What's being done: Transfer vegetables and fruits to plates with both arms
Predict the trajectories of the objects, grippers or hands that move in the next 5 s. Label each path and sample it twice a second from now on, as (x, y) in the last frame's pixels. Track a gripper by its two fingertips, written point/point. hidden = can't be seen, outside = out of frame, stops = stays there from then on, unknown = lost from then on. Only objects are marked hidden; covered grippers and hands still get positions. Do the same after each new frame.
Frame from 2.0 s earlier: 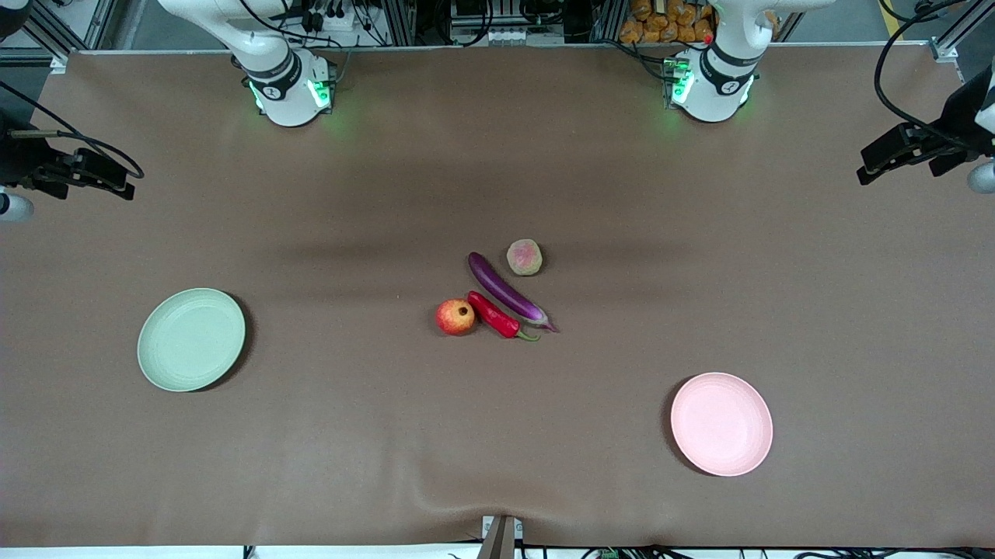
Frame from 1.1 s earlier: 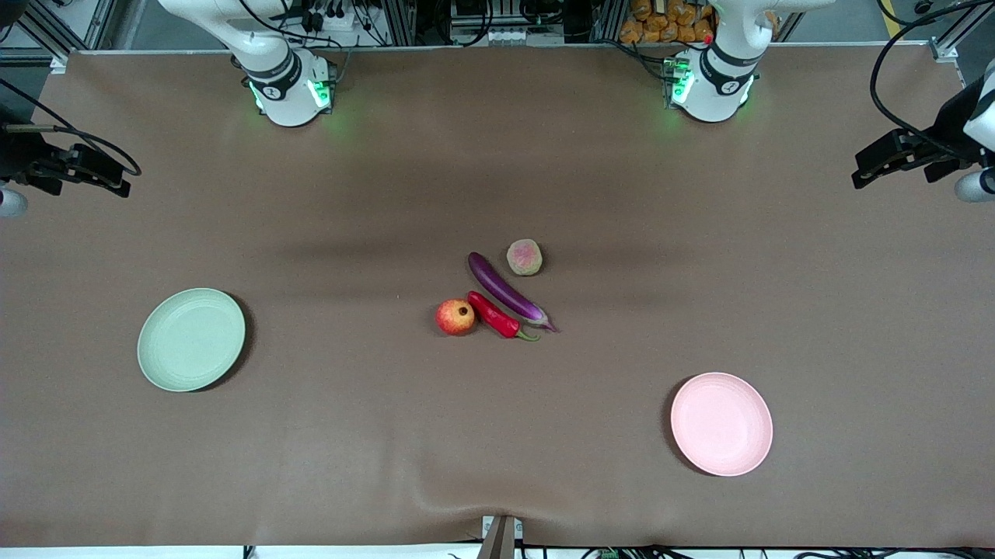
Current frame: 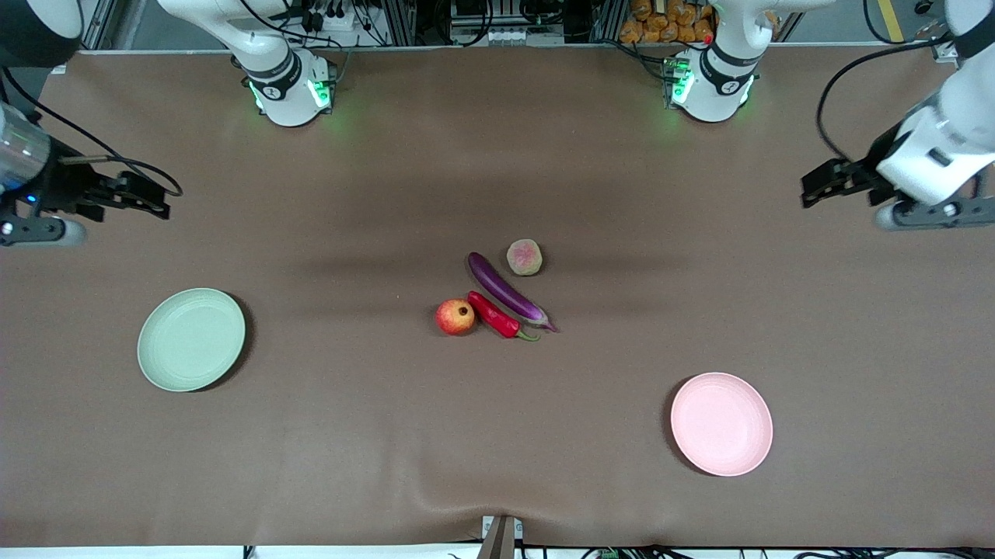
red pomegranate: (456, 317) (456, 317) (456, 317) (456, 317) (456, 317) (456, 317) (456, 317) (458, 317) (429, 324) (350, 326) (263, 321)
purple eggplant: (508, 292) (508, 292) (508, 292) (508, 292) (508, 292) (508, 290) (511, 290) (534, 296) (591, 315) (674, 342) (734, 368)
robot's left gripper: (804, 204)/(864, 202) (682, 253)/(729, 244) (595, 298)/(629, 273) (553, 334)/(579, 303) (534, 332)/(559, 302) (525, 326)/(547, 300) (531, 321)/(540, 309) (559, 338)/(568, 326) (622, 351)/(631, 338) (724, 392)/(733, 379) (764, 413)/(774, 402)
robot's right gripper: (106, 216)/(166, 213) (198, 260)/(250, 258) (276, 271)/(323, 275) (357, 266)/(396, 285) (400, 289)/(425, 320) (414, 299)/(431, 334) (421, 303)/(436, 339) (453, 298)/(467, 333) (437, 311)/(448, 339) (344, 314)/(360, 340) (251, 309)/(276, 323)

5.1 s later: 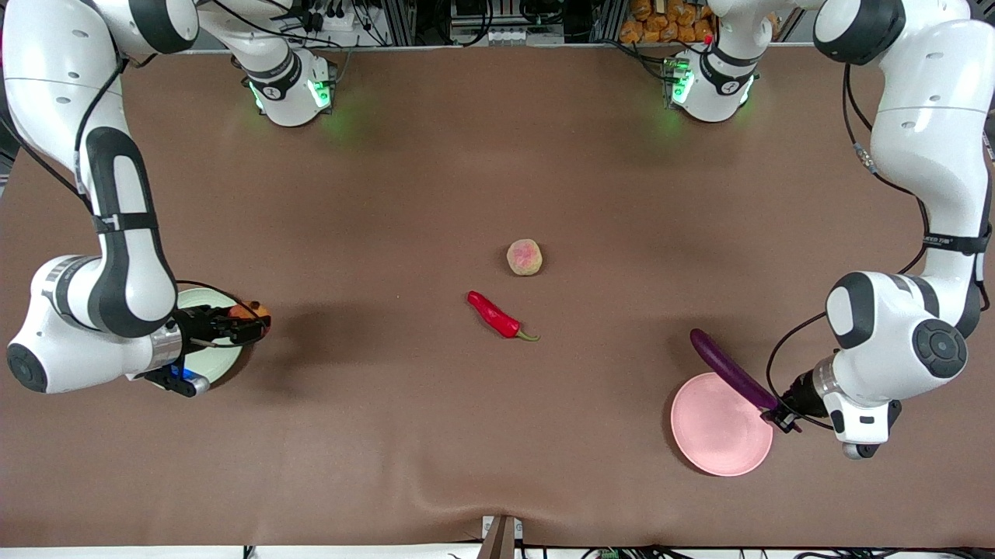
red pomegranate: (249, 320) (202, 322) (182, 327) (187, 318) (188, 317) hidden (188, 317) stops
purple eggplant: (735, 374) (732, 388) (727, 391) (721, 397) (714, 409) stops
red chili pepper: (497, 317) (497, 317) (497, 317) (497, 317) (497, 317) (497, 317) (497, 317) (497, 317) (497, 317) (499, 320) (563, 361)
robot's left gripper: (765, 419)/(773, 408) (764, 434)/(771, 422) (758, 435)/(766, 424) (751, 439)/(763, 419) (730, 449)/(750, 416) (617, 422)/(638, 387) (529, 366)/(550, 332) (489, 331)/(511, 299) (488, 332)/(510, 300) (499, 332)/(509, 317) (558, 380)/(566, 364)
robot's right gripper: (239, 310)/(267, 319) (182, 316)/(215, 314) (167, 325)/(197, 317) (162, 324)/(198, 312) (216, 322)/(255, 307) (285, 310)/(326, 294) (332, 291)/(375, 276) (370, 272)/(411, 254) (376, 271)/(416, 252) (394, 261)/(435, 244) (428, 253)/(469, 236)

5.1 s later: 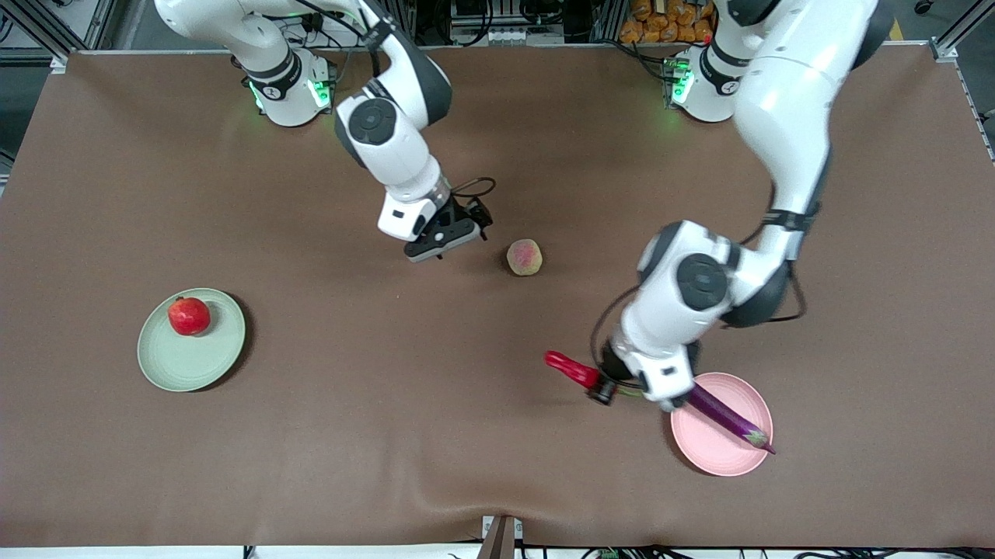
red chili pepper: (581, 373) (649, 377) (716, 381) (751, 386) (742, 389) (737, 398) stops
pink-green peach: (524, 256) (525, 256) (526, 256) (527, 256) (528, 262) (470, 275) (371, 298) (269, 322) (212, 335) (215, 334) (219, 331)
robot's left gripper: (594, 395)/(601, 377) (729, 415)/(734, 397) (769, 402)/(777, 387) (756, 408)/(763, 395) (749, 412)/(757, 398) (744, 418)/(755, 396) (745, 426)/(762, 392) (760, 436)/(777, 403) (774, 428)/(800, 400) (828, 381)/(873, 366) (863, 293)/(924, 283)
robot's right gripper: (443, 255)/(483, 238) (504, 253)/(543, 239) (509, 261)/(547, 247) (510, 258)/(546, 244) (514, 263)/(542, 252) (457, 271)/(491, 267) (337, 311)/(376, 308) (213, 339)/(249, 330) (195, 339)/(224, 326) (194, 343)/(227, 325) (185, 327)/(225, 313)

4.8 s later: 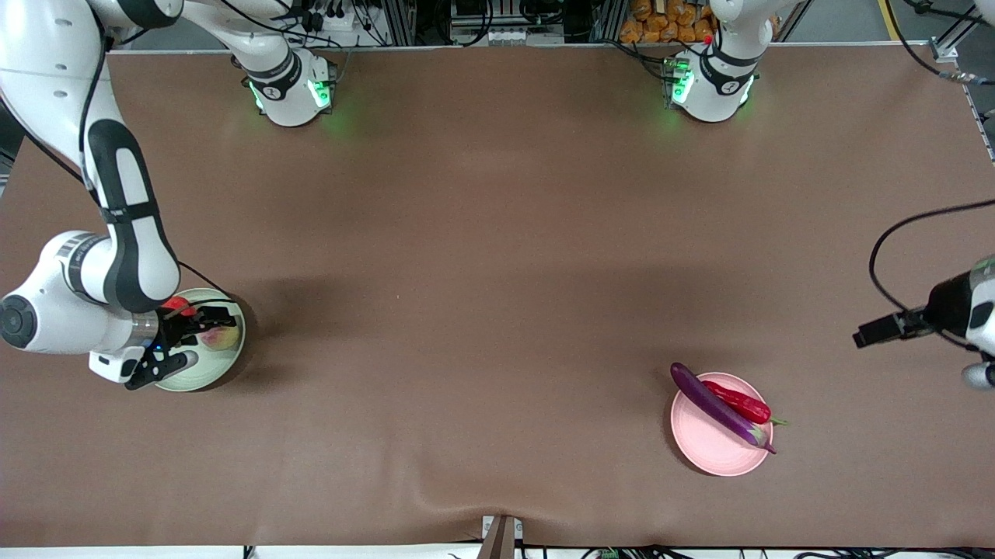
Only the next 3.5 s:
robot's left gripper: (858, 340)/(911, 329) (871, 244)/(937, 233) (879, 213)/(950, 200) (870, 197)/(937, 183) (863, 184)/(929, 172) (859, 177)/(925, 166) (865, 165)/(931, 154) (863, 154)/(931, 144)
robot's right gripper: (195, 339)/(231, 321) (167, 312)/(211, 302) (113, 267)/(162, 265) (57, 204)/(117, 203) (39, 180)/(105, 182) (30, 186)/(96, 190) stops

